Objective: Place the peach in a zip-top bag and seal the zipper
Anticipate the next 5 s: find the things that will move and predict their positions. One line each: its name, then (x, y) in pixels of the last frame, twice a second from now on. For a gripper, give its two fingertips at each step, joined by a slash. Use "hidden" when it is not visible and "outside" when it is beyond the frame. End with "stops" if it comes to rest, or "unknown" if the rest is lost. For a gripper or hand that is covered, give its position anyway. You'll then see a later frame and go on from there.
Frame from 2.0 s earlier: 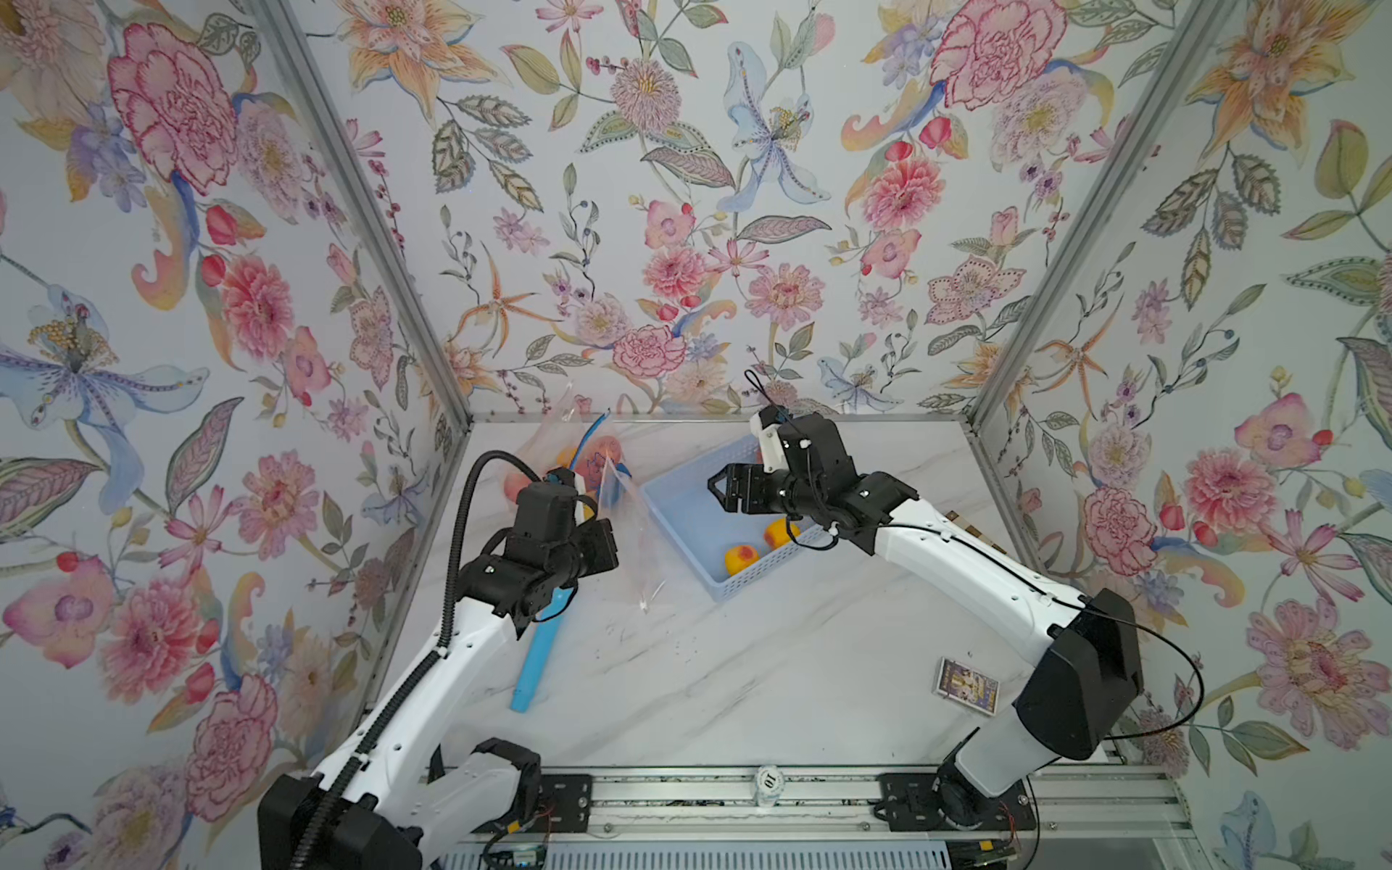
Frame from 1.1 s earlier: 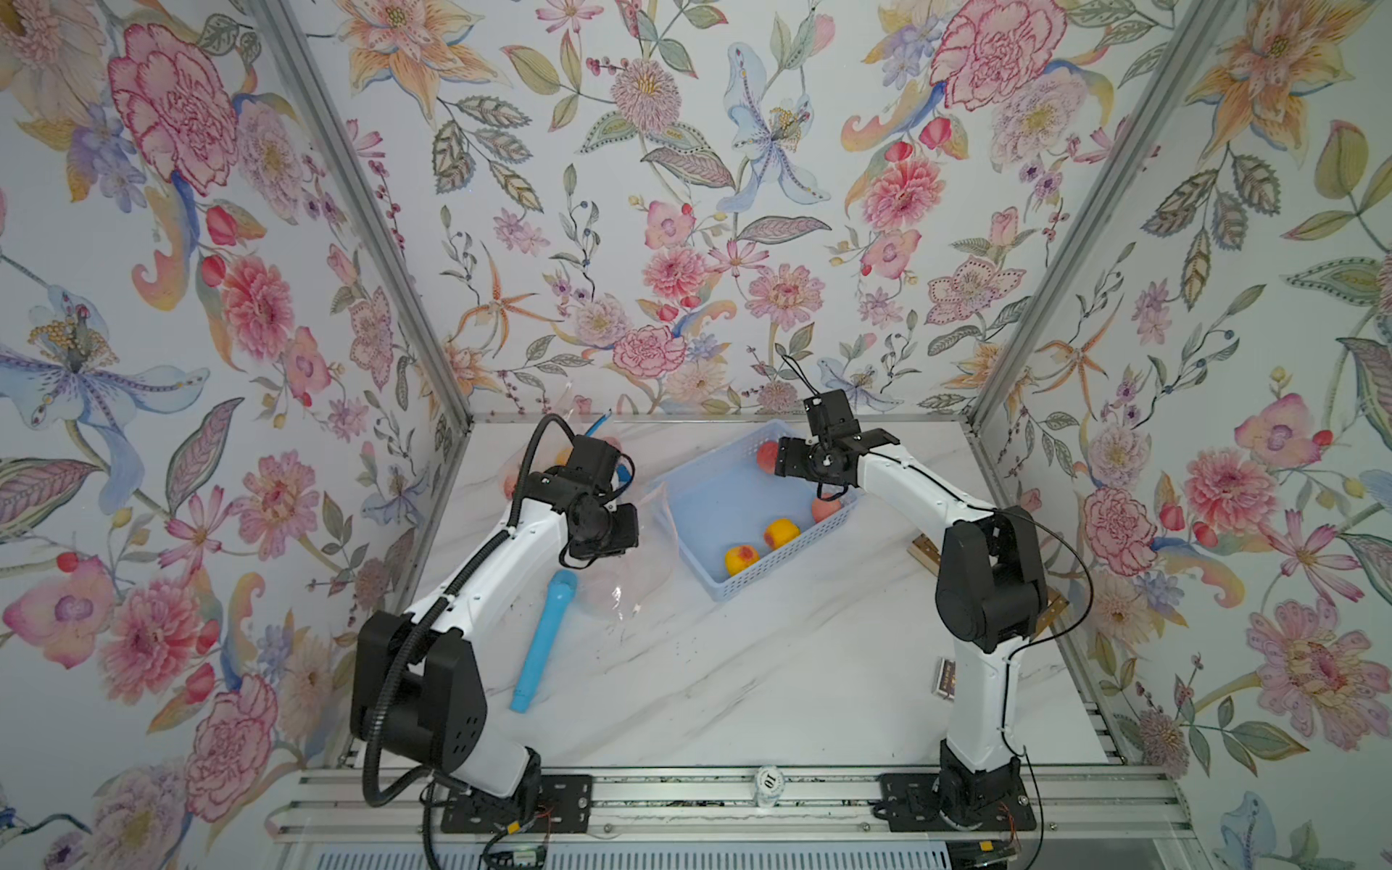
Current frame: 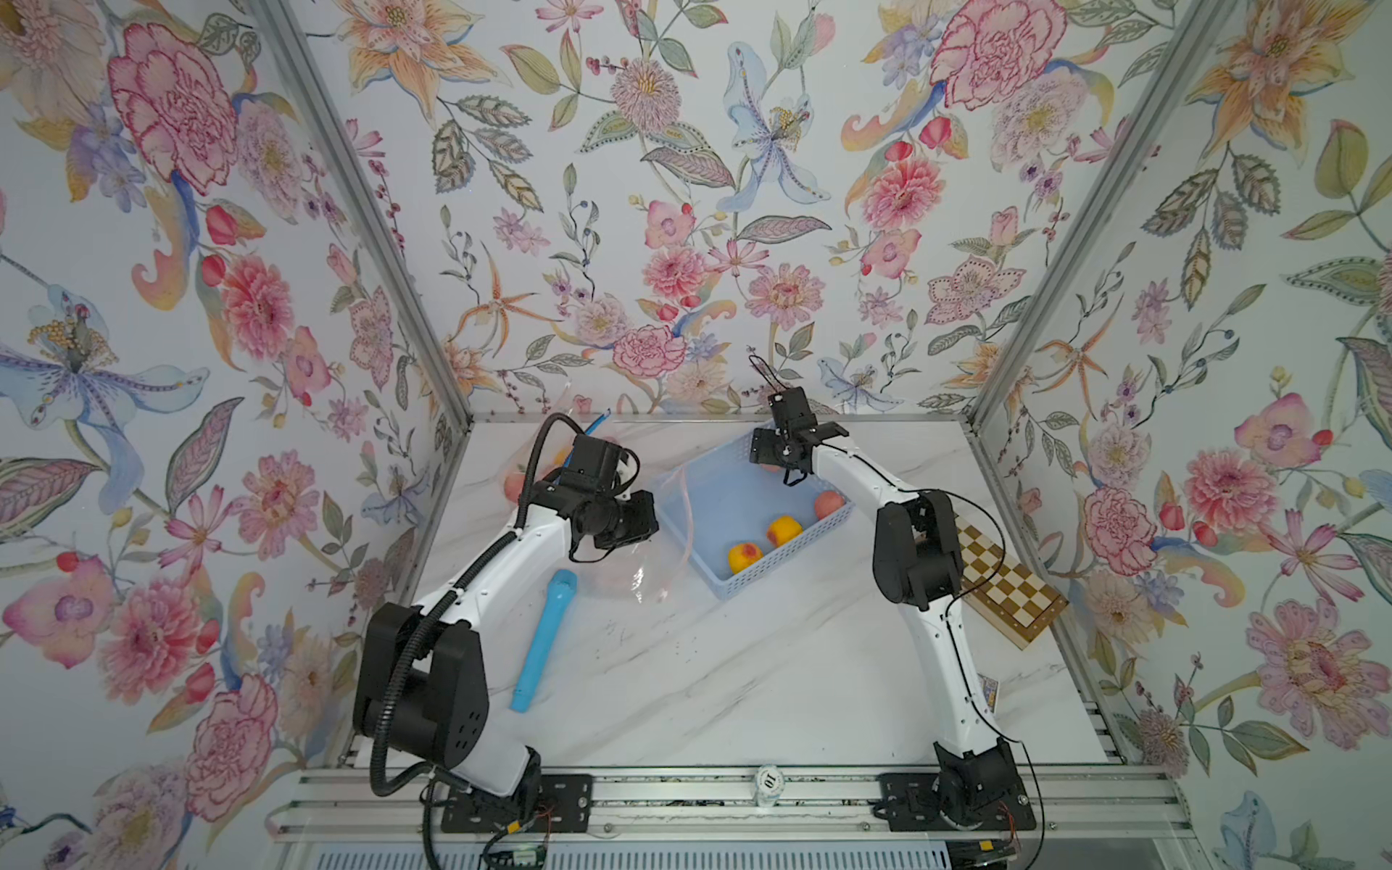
pink peach: hidden hidden hidden (731, 459) (679, 497) (664, 517) (645, 547) (616, 569) stops
robot's right gripper: (757, 448)/(794, 453) (756, 453)/(789, 457) (753, 463)/(778, 464) (720, 464)/(747, 463) (659, 507)/(680, 502) (658, 518)/(679, 515) (642, 547)/(680, 533) (653, 538)/(690, 524) (725, 476)/(767, 475) (761, 500)/(804, 497) (766, 524)/(808, 517)

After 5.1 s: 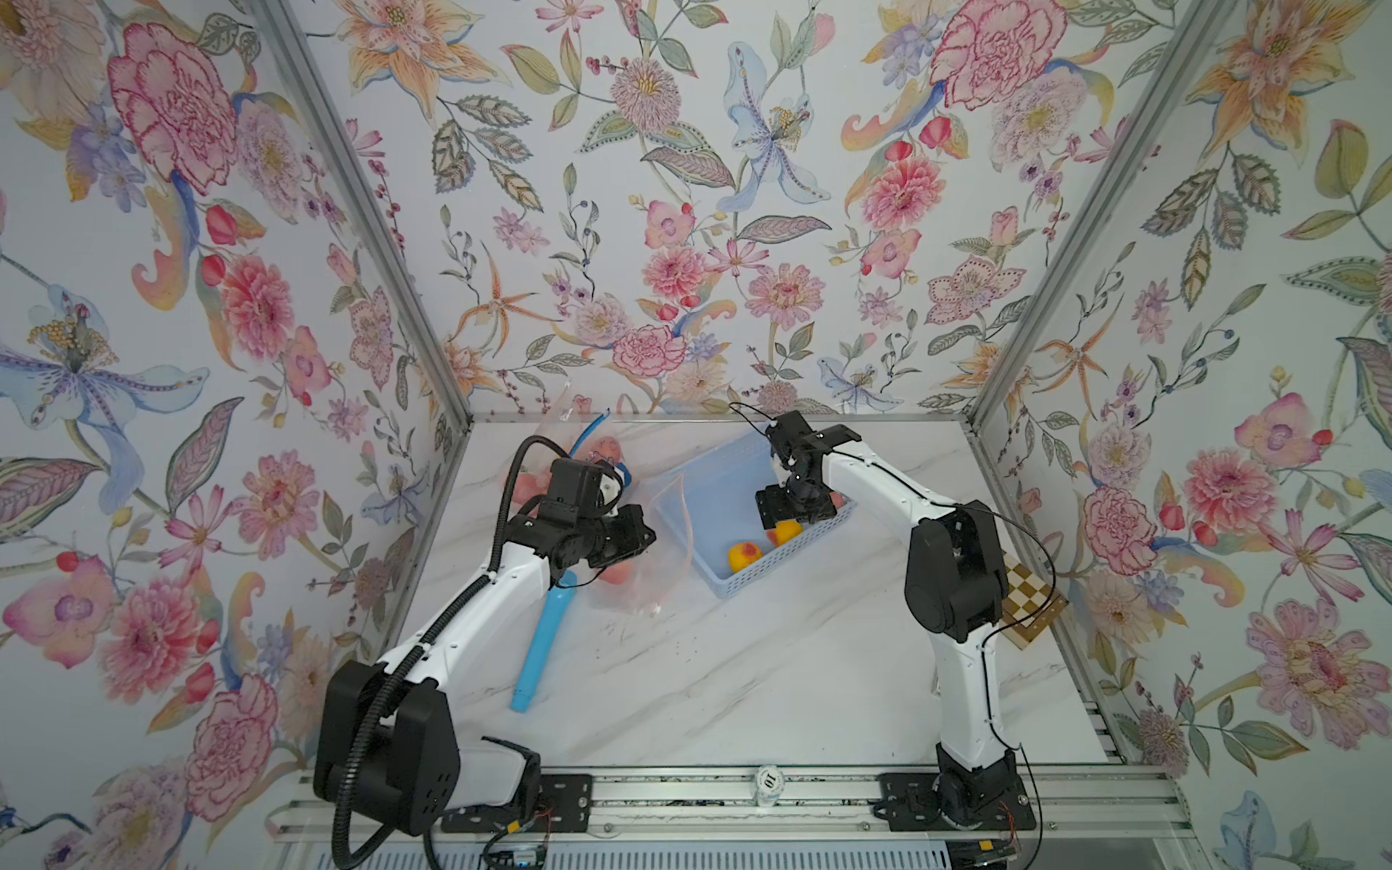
yellow peach: (783, 531) (783, 531) (785, 529) (787, 526) hidden (698, 509) (674, 511) (659, 540) (648, 561) hidden hidden
robot's right gripper: (766, 526)/(807, 519) (761, 537)/(798, 527) (769, 542)/(801, 531) (772, 530)/(797, 521) (738, 498)/(764, 490) (692, 517)/(714, 507) (664, 519)/(685, 511) (662, 527)/(689, 518) (653, 529)/(688, 515) (697, 488)/(737, 476) (795, 491)/(838, 493)

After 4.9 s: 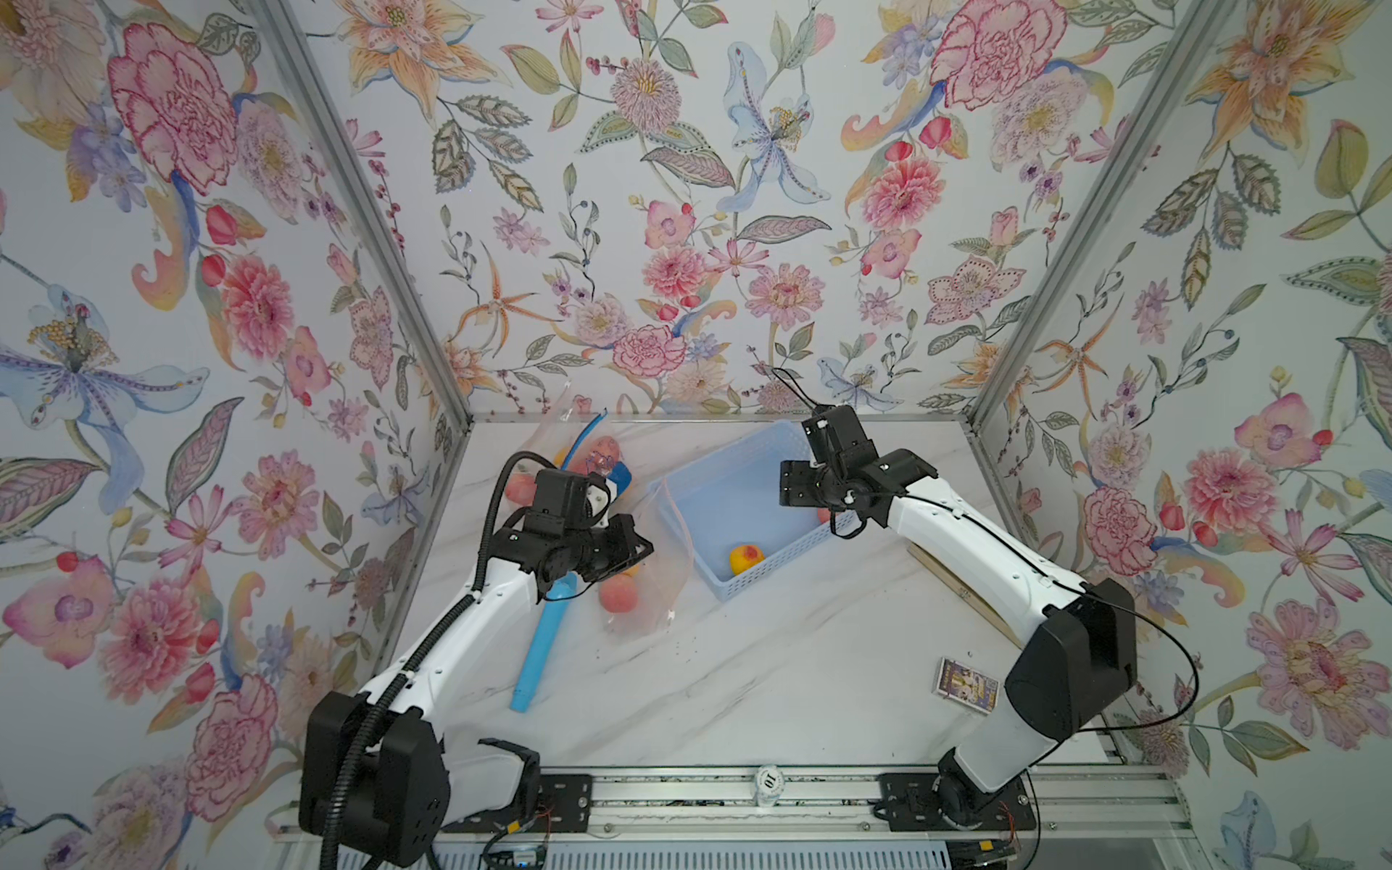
pink peach: (831, 509) (829, 509) (826, 510) (822, 512) (819, 513) (818, 513) (816, 515) (803, 513) hidden (701, 493) (666, 517)
robot's right gripper: (782, 484)/(825, 486) (813, 497)/(853, 499) (812, 503)/(849, 501) (807, 507)/(843, 505) (802, 507)/(838, 505) (799, 509)/(835, 507) (802, 519)/(833, 515) (786, 518)/(810, 513) (744, 489)/(769, 483) (685, 502)/(707, 493) (651, 530)/(672, 520)

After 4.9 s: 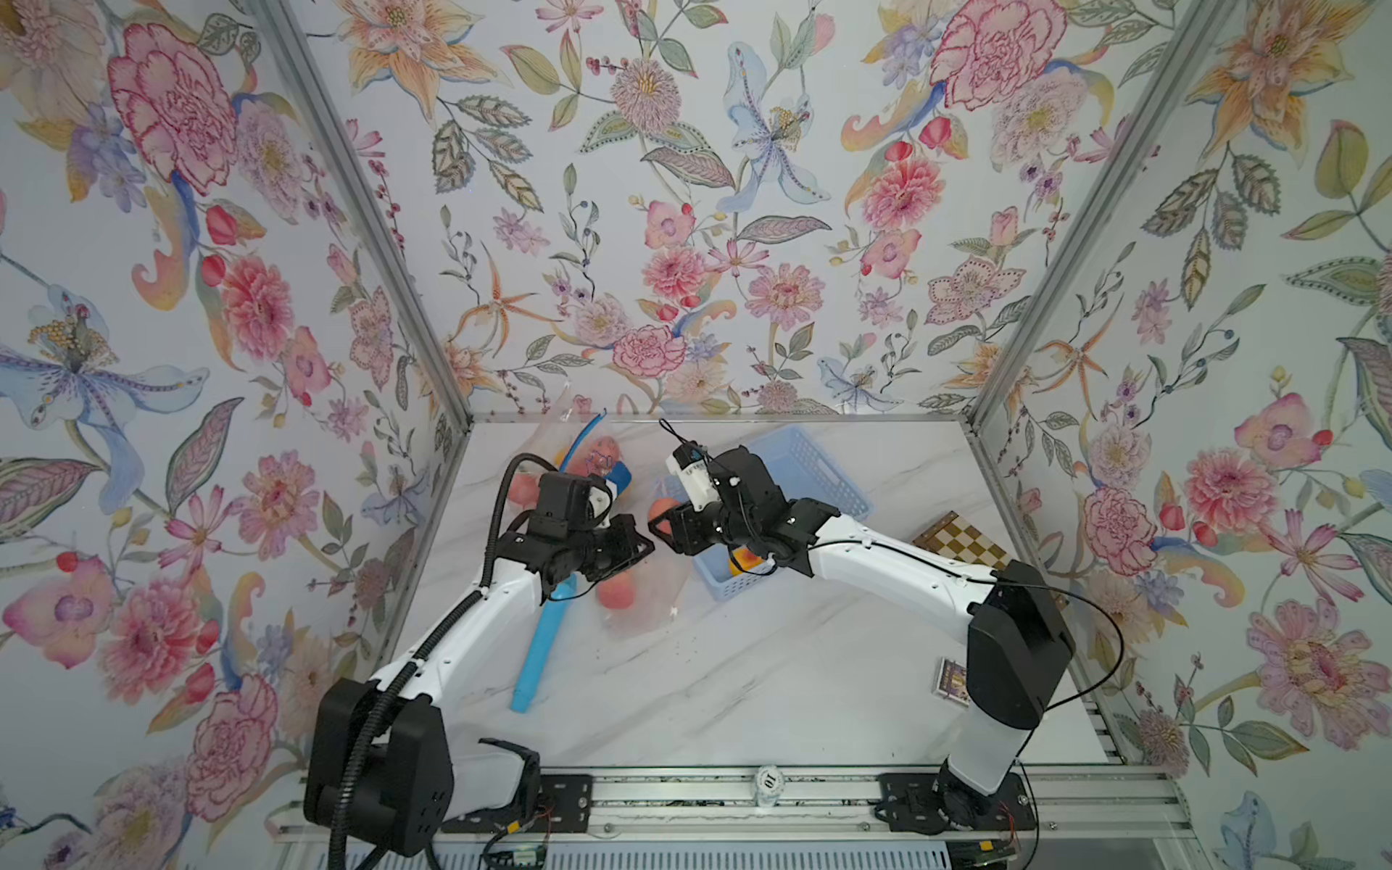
pink peach: (666, 515) (672, 529) (663, 540) (653, 552) (644, 563) stops
robot's right gripper: (651, 526)/(673, 516) (659, 531)/(681, 522) (650, 540)/(680, 525) (650, 545)/(685, 527) (677, 496)/(715, 481) (749, 500)/(785, 498) (731, 537)/(768, 529) (731, 566)/(766, 554) (734, 573)/(763, 563) (738, 564)/(763, 555) (737, 546)/(762, 538)

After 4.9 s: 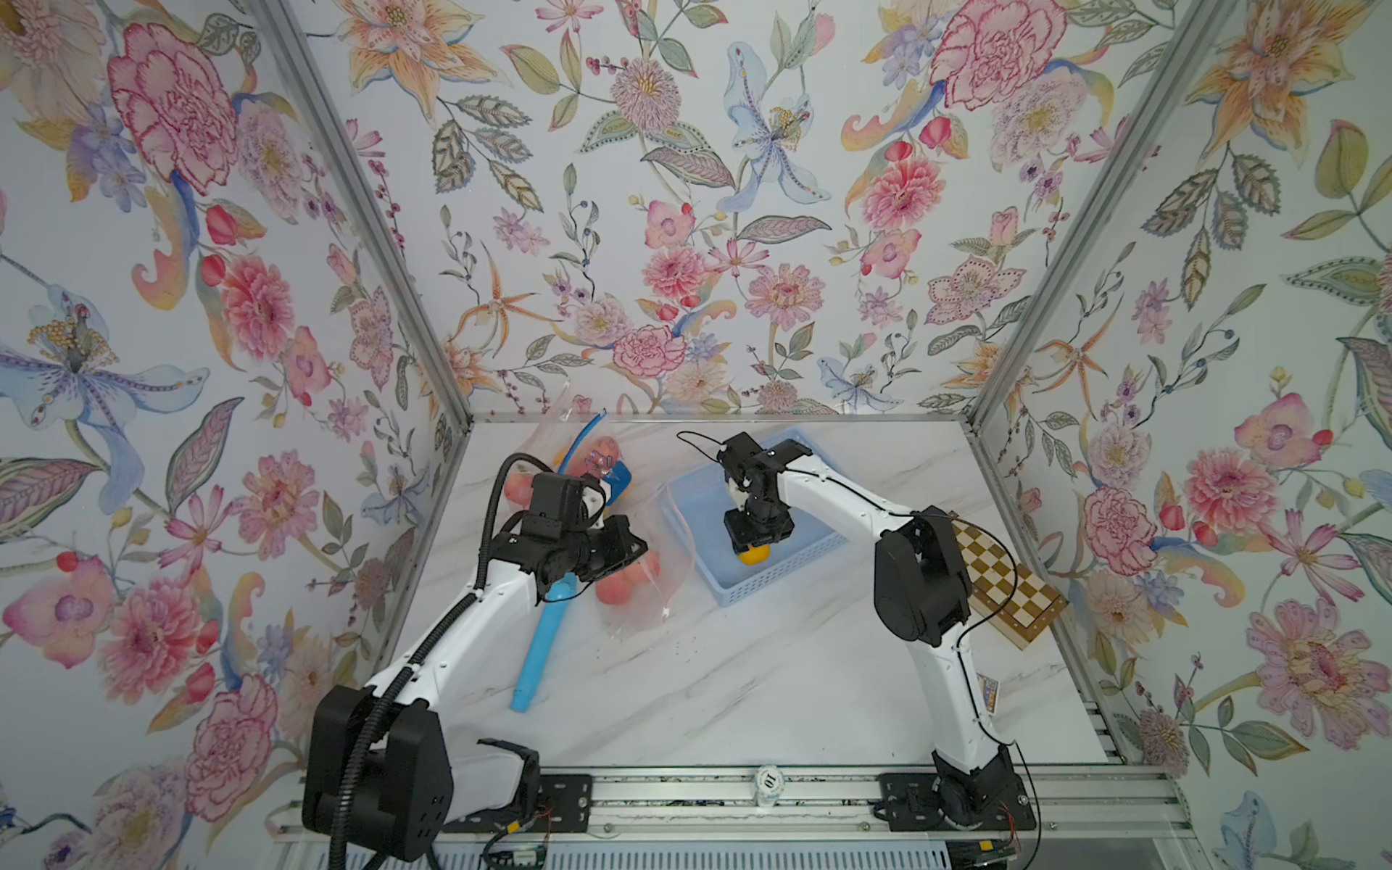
clear zip-top bag with pink zipper: (644, 565) (644, 565) (644, 565) (644, 565) (644, 565) (646, 568) (646, 568) (651, 563) (657, 563) (663, 558) (670, 550)
pink peach: (613, 585) (613, 585) (613, 585) (613, 585) (613, 585) (618, 587) (618, 587) (632, 585) (646, 583) (653, 581) (661, 579)
pink peach: (644, 563) (644, 563) (644, 563) (644, 563) (644, 563) (642, 563) (640, 563) (649, 562) (665, 565) (668, 561) (673, 552)
yellow peach with red blush: (753, 550) (753, 515) hidden (685, 502) (670, 522) (668, 557) (658, 570) (659, 577) (650, 601) (659, 599) (672, 589)
robot's left gripper: (644, 547)/(645, 546) (644, 546)/(645, 546) (644, 544)/(645, 544) (645, 544)/(645, 544) (647, 544)/(647, 544) (648, 542)/(648, 542) (648, 542)/(648, 541) (650, 538)/(651, 538) (638, 538)/(646, 534) (627, 542)/(642, 539) (609, 536)/(629, 538)
robot's right gripper: (738, 550)/(763, 542) (736, 515)/(763, 508) (718, 507)/(746, 500) (673, 509)/(699, 499) (657, 525)/(683, 515) (647, 523)/(683, 509) (653, 508)/(687, 495) (681, 504)/(711, 497) (685, 523)/(690, 522) (682, 513)/(683, 513) (700, 494)/(701, 495)

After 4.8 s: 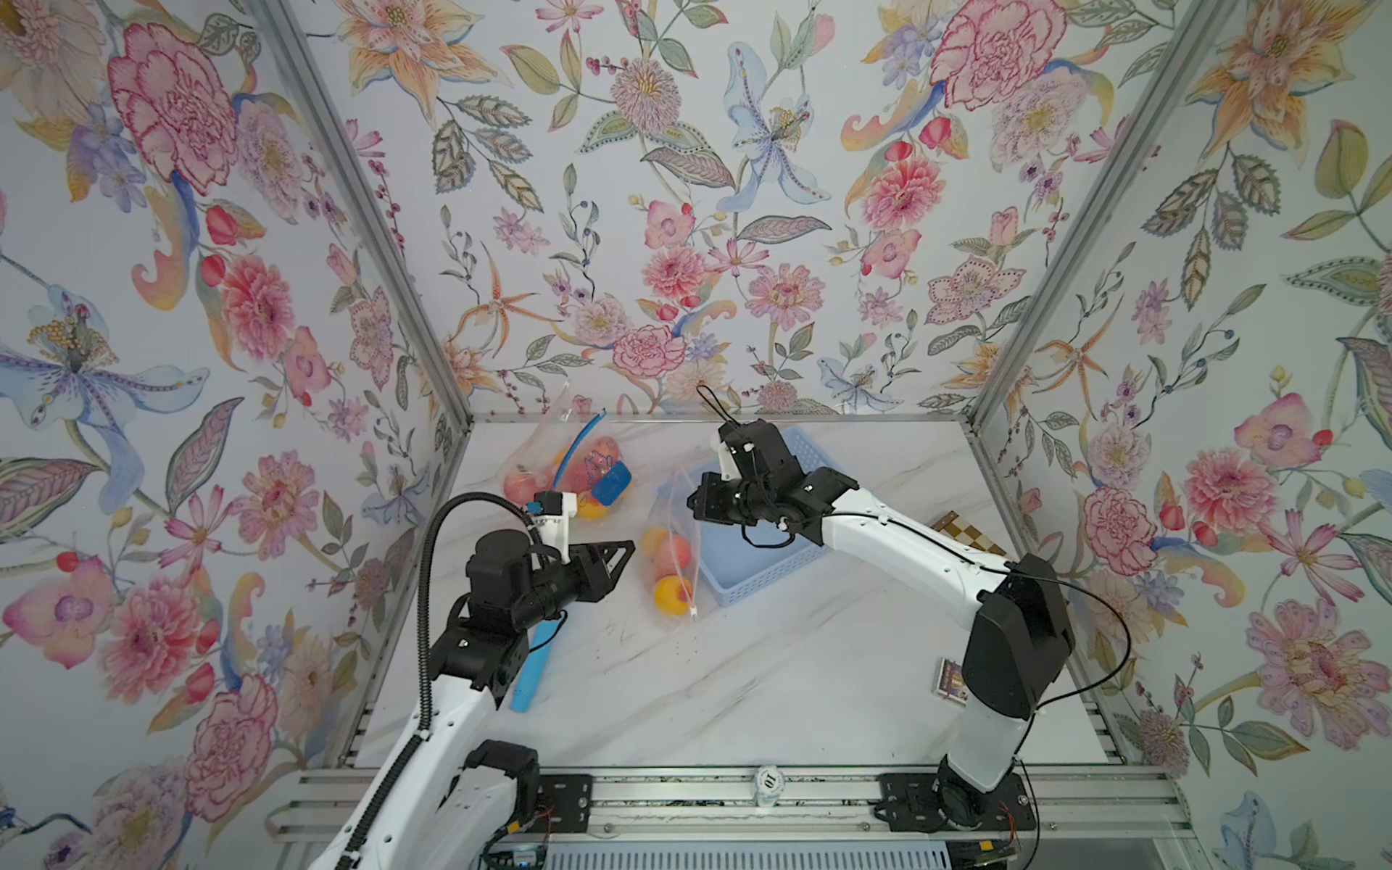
clear zip-top bag with pink zipper: (670, 552) (671, 546) (672, 540) (671, 537) (670, 535) (665, 541) (663, 549) (683, 576) (742, 618) (770, 600) (764, 592)
pink peach: (661, 579) hidden hidden hidden hidden hidden hidden (687, 607) (733, 647) (770, 631) (771, 614)
pink peach: (674, 557) (670, 546) (667, 540) (665, 541) (662, 540) (659, 546) (661, 556) (688, 586) (749, 630) (788, 613) (788, 595)
yellow peach with red blush: (672, 594) (672, 583) (670, 576) (664, 573) (656, 570) hidden hidden (673, 618) (715, 651) (740, 624) (735, 614)
robot's left gripper: (616, 545)/(632, 545) (637, 552)/(657, 560) (658, 579)/(686, 599) (672, 586)/(699, 608) (660, 572)/(680, 583) (653, 567)/(656, 569) (649, 551)/(649, 551) (684, 564)/(684, 565) (725, 600)/(725, 600) (761, 576)/(761, 576) (728, 561)/(728, 561)
robot's right gripper: (689, 502)/(690, 502) (706, 490)/(707, 490) (702, 487)/(703, 487) (701, 489)/(702, 489) (701, 489)/(702, 490) (702, 493)/(703, 493) (687, 491)/(708, 496) (726, 463)/(762, 461) (781, 465)/(832, 460) (814, 467)/(871, 460) (764, 528)/(799, 495)

